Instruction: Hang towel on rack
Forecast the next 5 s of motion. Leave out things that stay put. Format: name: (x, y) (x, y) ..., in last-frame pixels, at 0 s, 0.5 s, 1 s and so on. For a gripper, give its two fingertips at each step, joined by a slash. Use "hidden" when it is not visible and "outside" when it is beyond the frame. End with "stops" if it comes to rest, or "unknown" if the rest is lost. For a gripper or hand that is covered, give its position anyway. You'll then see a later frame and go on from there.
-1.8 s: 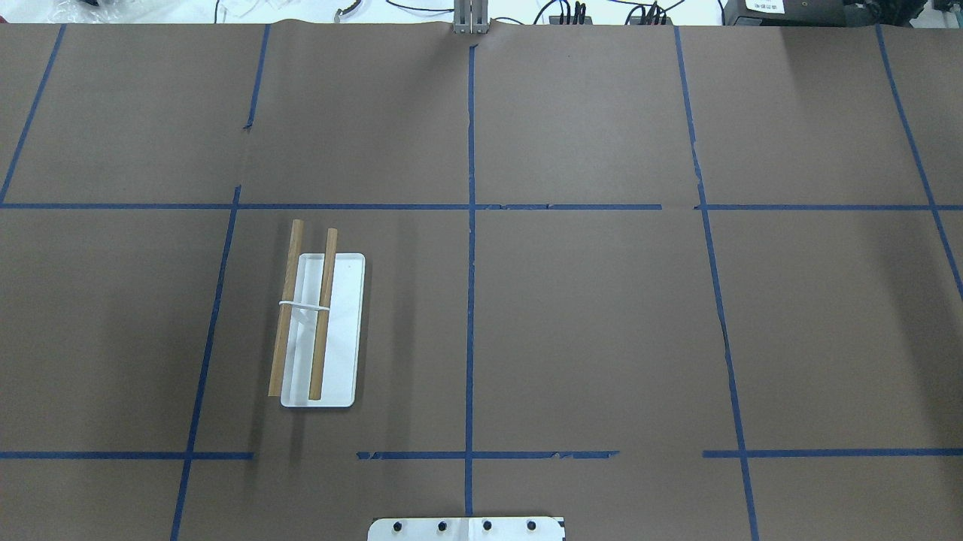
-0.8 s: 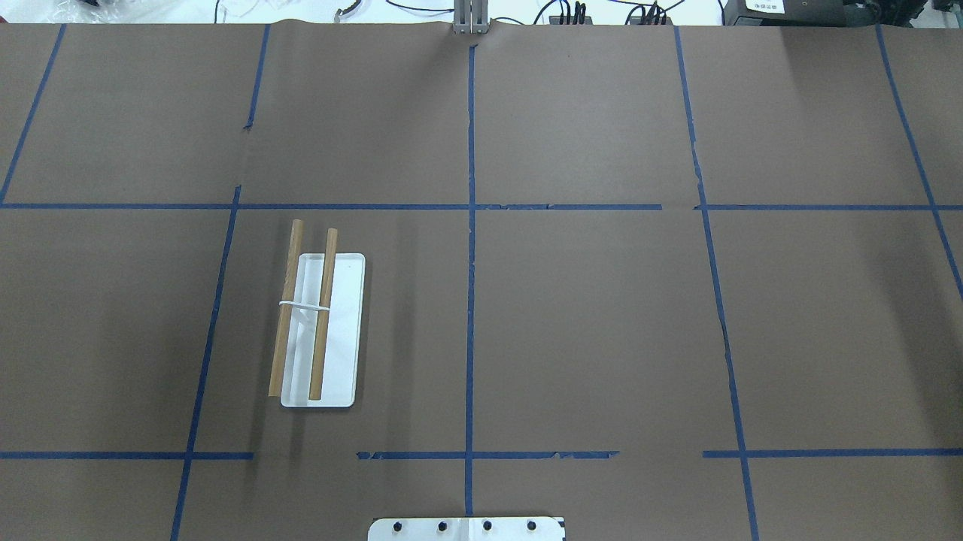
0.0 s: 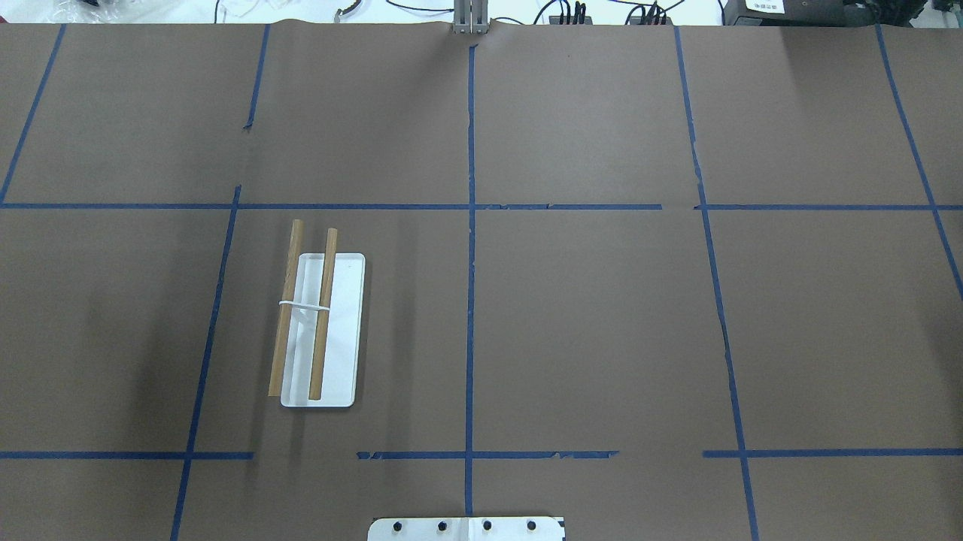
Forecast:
robot's left gripper: outside outside outside outside outside outside outside (88, 69)/(135, 61) (225, 86)/(273, 60) (333, 118)/(380, 70) (407, 168)/(448, 111)
robot's right gripper: outside outside outside outside outside outside outside outside (764, 103)/(764, 104) (561, 161)/(562, 162) (526, 184)/(527, 184)

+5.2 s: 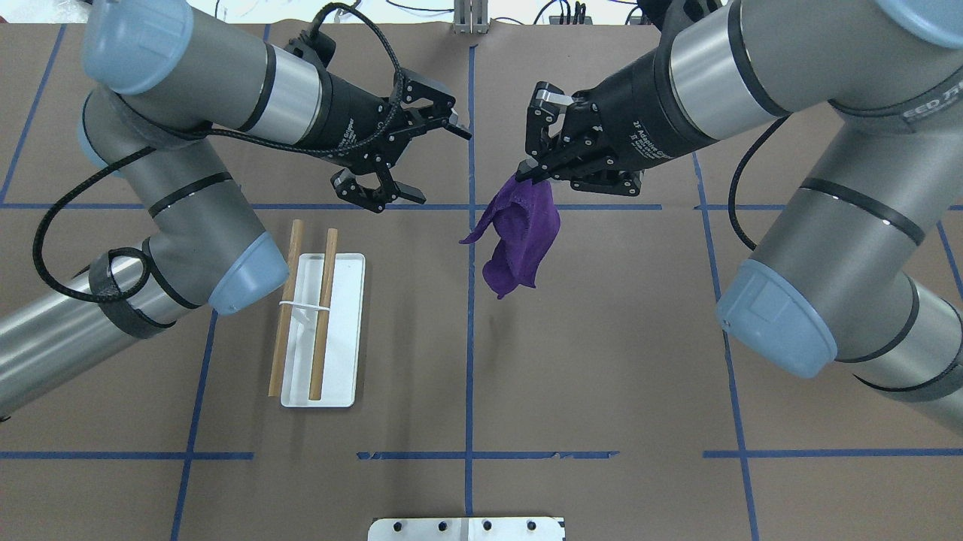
purple towel: (519, 234) (508, 215) (506, 214) (504, 216) (499, 215) (445, 236) (431, 260) (382, 275) (333, 290) (310, 296) (304, 296)
robot's left gripper: (422, 191)/(464, 134) (447, 220)/(487, 159) (459, 218)/(494, 156) (480, 198)/(491, 178) (481, 183)/(481, 181) (471, 177)/(471, 176) (413, 196)/(414, 195) (306, 249)/(307, 249) (252, 267)/(253, 267) (218, 250)/(219, 250) (207, 243)/(217, 244)
robot's right gripper: (525, 177)/(526, 177) (519, 149)/(520, 150) (503, 145)/(504, 146) (504, 148)/(505, 149) (512, 151)/(517, 159) (520, 133)/(556, 188) (560, 146)/(608, 213) (571, 150)/(619, 215) (580, 153)/(627, 218) (590, 156)/(636, 220) (592, 157)/(639, 221)

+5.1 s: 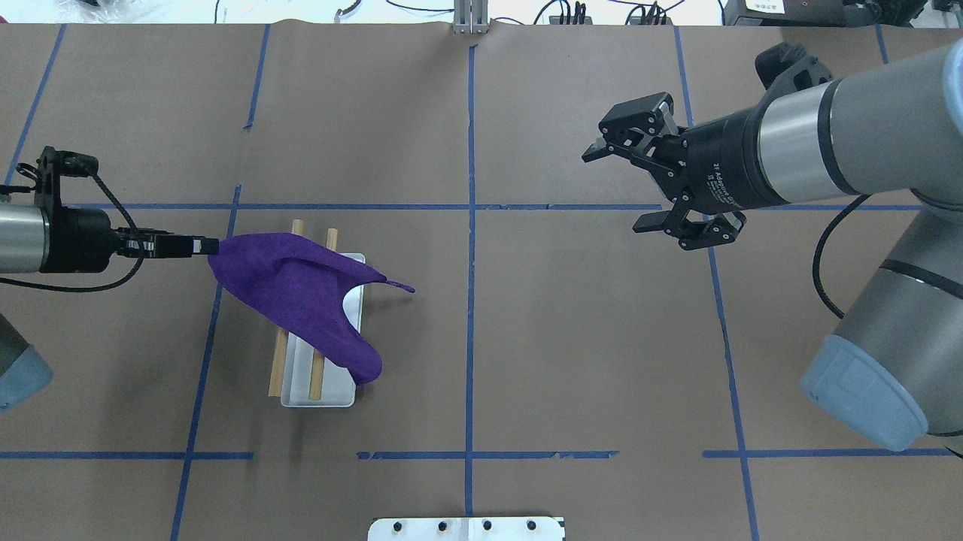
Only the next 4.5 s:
robot's left gripper: (206, 243)/(216, 245) (163, 238)/(193, 246) (39, 169)/(81, 192) outside outside outside outside outside outside outside
robot's right gripper: (593, 157)/(639, 221) (635, 159)/(683, 217) (817, 193)/(877, 212) outside outside outside outside outside outside outside

